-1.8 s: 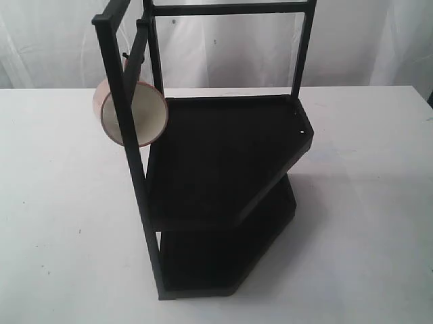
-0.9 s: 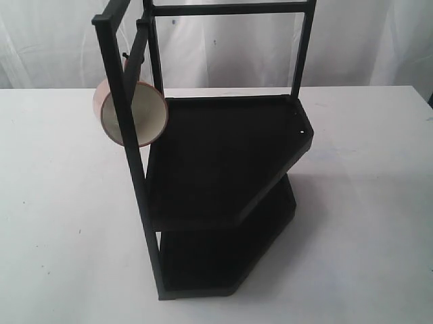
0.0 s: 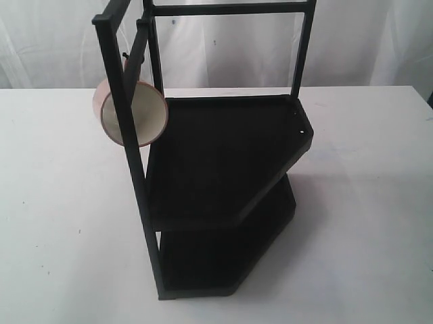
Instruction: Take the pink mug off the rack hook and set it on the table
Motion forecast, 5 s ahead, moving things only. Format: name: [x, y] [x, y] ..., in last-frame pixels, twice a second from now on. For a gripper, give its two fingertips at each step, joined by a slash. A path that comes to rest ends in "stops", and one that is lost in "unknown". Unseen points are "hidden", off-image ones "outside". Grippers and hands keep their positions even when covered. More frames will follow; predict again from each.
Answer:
pink mug: [131, 109] [131, 109] [131, 109] [131, 109] [131, 109] [131, 109] [126, 108] [121, 107] [122, 108] [120, 110] [99, 105]
black two-tier rack: [211, 162] [211, 162] [211, 162] [211, 162] [211, 162] [211, 162] [211, 162] [211, 162] [220, 165] [234, 170] [237, 171]
robot's left gripper: outside outside [35, 185]/[37, 186] [38, 153]/[66, 159] [63, 51]/[100, 68] [85, 60]/[119, 89] [86, 74]/[118, 102] [77, 75]/[108, 100] [86, 96]/[106, 111] [98, 102]/[104, 105] [63, 87]/[71, 89]

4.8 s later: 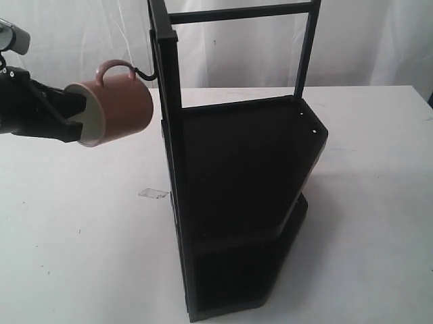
pink mug: [110, 108] [83, 101] [56, 94] [108, 69] [94, 56] [80, 44] [34, 115] [47, 142] [68, 160] [93, 176] [117, 185]
robot's left gripper: [78, 102]/[85, 105] [22, 47]/[32, 49] [13, 82]/[22, 85] [76, 54]/[84, 58] [62, 39]/[70, 45] [37, 22]/[46, 29] outside/[0, 104] outside/[5, 107] [39, 154]/[47, 158] [62, 152]/[68, 158] [97, 164]/[103, 169]

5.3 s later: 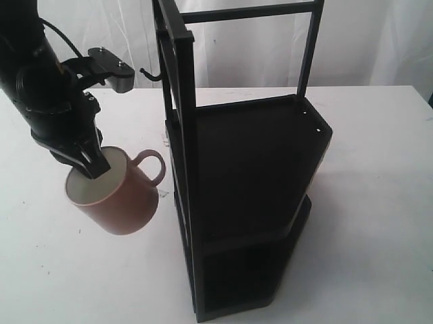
pink mug: [114, 190] [122, 182] [93, 212] [102, 208] [103, 217] [100, 225] [91, 224] [85, 223] stops
robot's left gripper: [93, 170]/[99, 175] [102, 163]/[108, 168] [75, 188]/[80, 193] [85, 180]/[91, 185] [82, 204]/[87, 209] [73, 201]/[89, 217] [38, 159]/[57, 180] [27, 56]/[30, 58] outside outside outside

